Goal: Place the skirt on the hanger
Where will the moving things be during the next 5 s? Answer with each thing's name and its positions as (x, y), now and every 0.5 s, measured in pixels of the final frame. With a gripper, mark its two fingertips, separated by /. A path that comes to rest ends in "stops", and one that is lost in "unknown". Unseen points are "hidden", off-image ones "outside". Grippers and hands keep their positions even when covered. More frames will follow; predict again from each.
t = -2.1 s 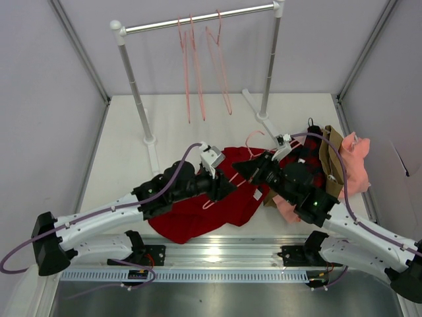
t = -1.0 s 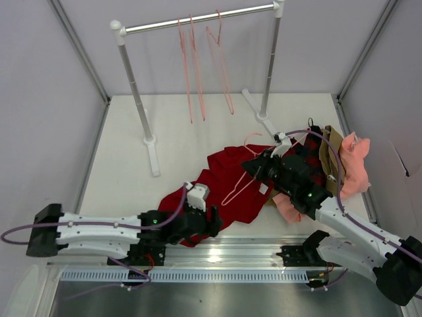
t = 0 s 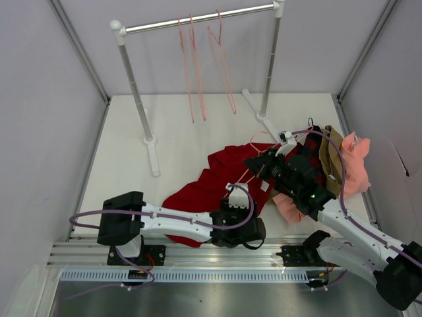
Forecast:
red skirt: (220, 195) (220, 195) (217, 194) (212, 192) (209, 192) (207, 191) (209, 189) (216, 187) stops
pink hanger: (264, 158) (264, 157) (263, 163) (260, 167) (255, 166) (255, 171) (260, 172) (264, 171) (265, 170) (264, 165) (266, 164)
robot's left gripper: (235, 212)/(253, 214) (242, 213)/(249, 213) (226, 215)/(226, 215) (205, 207)/(205, 207) (196, 197)/(196, 197) (201, 206)/(201, 206) (197, 208)/(206, 208) (207, 199)/(221, 203) (224, 184)/(239, 191) (232, 181)/(244, 190) (232, 178)/(243, 187)
robot's right gripper: (245, 160)/(245, 160) (245, 159)/(245, 159) (248, 158)/(248, 158) (244, 169)/(244, 169) (237, 165)/(237, 165) (238, 169)/(238, 169) (246, 176)/(246, 176) (250, 177)/(250, 177) (254, 177)/(255, 177) (251, 170)/(251, 170) (252, 168)/(252, 168)

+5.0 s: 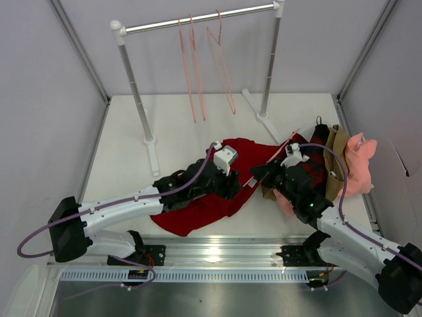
red skirt: (214, 188) (213, 188) (212, 188) (211, 188) (211, 187) (212, 186) (210, 184) (207, 183) (205, 182) stops
pink hanger: (266, 164) (263, 163) (260, 162) (256, 159) (250, 157) (248, 155) (244, 156) (235, 155) (232, 154) stops
robot's left gripper: (232, 178)/(242, 187) (233, 182)/(242, 190) (233, 183)/(241, 190) (237, 184)/(237, 184) (231, 181)/(231, 181) (229, 178)/(229, 178) (225, 179)/(225, 179) (218, 177)/(218, 177) (215, 180)/(215, 180) stops
robot's right gripper: (252, 168)/(252, 168) (249, 166)/(249, 166) (243, 162)/(243, 162) (241, 163)/(241, 163) (233, 167)/(244, 169) (228, 197)/(233, 194) (215, 212)/(220, 207) (222, 201)/(233, 196) (214, 196)/(223, 191) (211, 208)/(219, 202) (211, 203)/(220, 197)

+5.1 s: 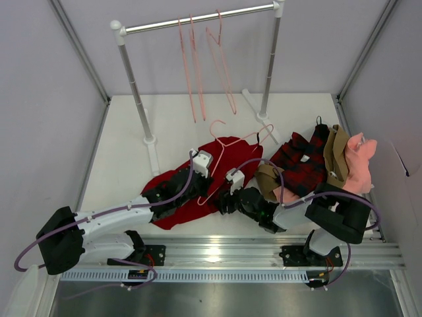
red skirt: (203, 182) (203, 182) (203, 182) (204, 182) (203, 186) (200, 190) (199, 193) stops
pink hanger: (230, 155) (230, 155) (231, 152) (232, 148) (235, 150) (236, 154) (236, 153) (237, 156) (238, 159) stops
robot's left gripper: (213, 178)/(213, 178) (213, 178)/(213, 178) (213, 176)/(213, 176) (217, 170)/(217, 170) (222, 174)/(222, 174) (228, 177)/(228, 177) (230, 176)/(230, 176) (228, 180)/(228, 180) (228, 181)/(228, 181) (233, 178)/(233, 178) (234, 179)/(234, 179)
robot's right gripper: (213, 201)/(222, 194) (206, 205)/(212, 198) (210, 194)/(210, 194) (214, 199)/(214, 199) (208, 207)/(208, 207) (210, 204)/(210, 204) (216, 205)/(216, 205) (226, 203)/(226, 203) (224, 201)/(224, 201) (218, 206)/(218, 206) (223, 202)/(223, 202)

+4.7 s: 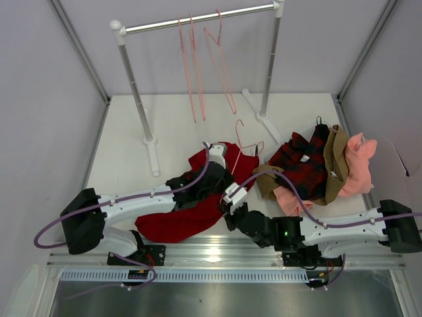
red skirt: (197, 195) (197, 195) (197, 195) (199, 195) (198, 195) (196, 196) (192, 198) (183, 204) (178, 199) (165, 178) (164, 141)
pink hanger: (239, 159) (241, 159) (241, 159) (241, 158) (231, 156) (215, 152) (198, 151) (179, 161) (157, 152) (154, 116) (144, 69)
robot's left gripper: (233, 178)/(233, 178) (235, 179)/(235, 179) (235, 180)/(235, 180) (232, 178)/(232, 178) (231, 178)/(231, 178) (220, 173)/(220, 173) (181, 171)/(181, 171) (166, 185)/(166, 185) (148, 177)/(148, 177) (149, 134)/(149, 134) (137, 97)/(137, 97)
robot's right gripper: (218, 206)/(218, 206) (225, 197)/(225, 197) (228, 194)/(228, 194) (232, 192)/(232, 192) (233, 187)/(233, 187) (242, 180)/(261, 175) (275, 169)/(296, 172) (271, 143)/(293, 149) (260, 141)/(283, 144) (281, 129)/(302, 136) (291, 123)/(312, 132)

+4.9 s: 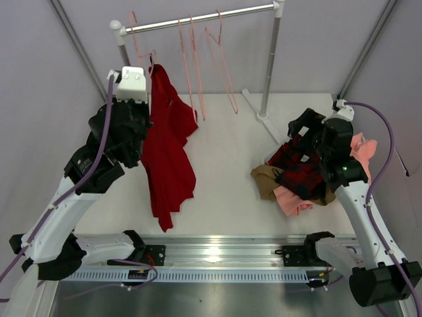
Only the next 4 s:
red skirt: (165, 143) (159, 131) (163, 121) (165, 124) (165, 131) (166, 135) stops
pink hanger: (144, 71) (145, 58) (141, 50) (148, 57) (149, 65) (151, 71) stops
robot's left gripper: (137, 98)/(137, 98) (137, 81)/(137, 81) (137, 74)/(137, 74) (148, 81)/(148, 81) (146, 89)/(146, 89) (135, 94)/(159, 94) (104, 91)/(137, 88) (123, 166)/(147, 159) (134, 187)/(150, 177)
robot's right gripper: (291, 123)/(312, 132) (293, 123)/(313, 132) (294, 128)/(314, 137) (298, 128)/(317, 138) (302, 127)/(321, 138) (303, 123)/(321, 134) (309, 102)/(328, 111) (295, 118)/(315, 119) (287, 156)/(304, 157)

